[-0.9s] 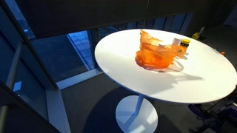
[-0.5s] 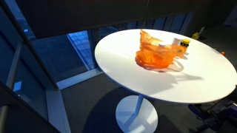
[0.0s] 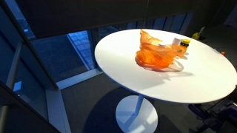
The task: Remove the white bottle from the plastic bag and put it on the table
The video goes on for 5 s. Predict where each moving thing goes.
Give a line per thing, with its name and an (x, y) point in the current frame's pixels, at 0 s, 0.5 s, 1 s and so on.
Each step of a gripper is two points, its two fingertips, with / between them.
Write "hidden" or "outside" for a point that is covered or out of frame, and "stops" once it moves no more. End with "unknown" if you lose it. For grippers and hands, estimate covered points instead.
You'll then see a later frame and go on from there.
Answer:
gripper: outside outside outside/(222, 0) (218, 16)/(195, 15) (199, 26)/(179, 25) (188, 31)/(169, 30) (186, 32)/(168, 31) (182, 36)/(165, 36) (173, 40)/(157, 39) (168, 44)/(153, 43) (163, 46)/(154, 45)

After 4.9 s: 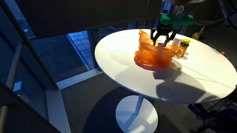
white bottle: (158, 51) (155, 46) (156, 34) (159, 28) (161, 31) (163, 37) (166, 42) stops
gripper: (164, 46)/(154, 46) (160, 40)/(153, 40) (162, 30)/(155, 29) (165, 23)/(158, 21) (166, 28)/(160, 26) (169, 34)/(163, 33) (170, 37)/(164, 36) (176, 36)/(162, 35) (177, 28)/(161, 29) (183, 16)/(168, 18) outside/(181, 1)

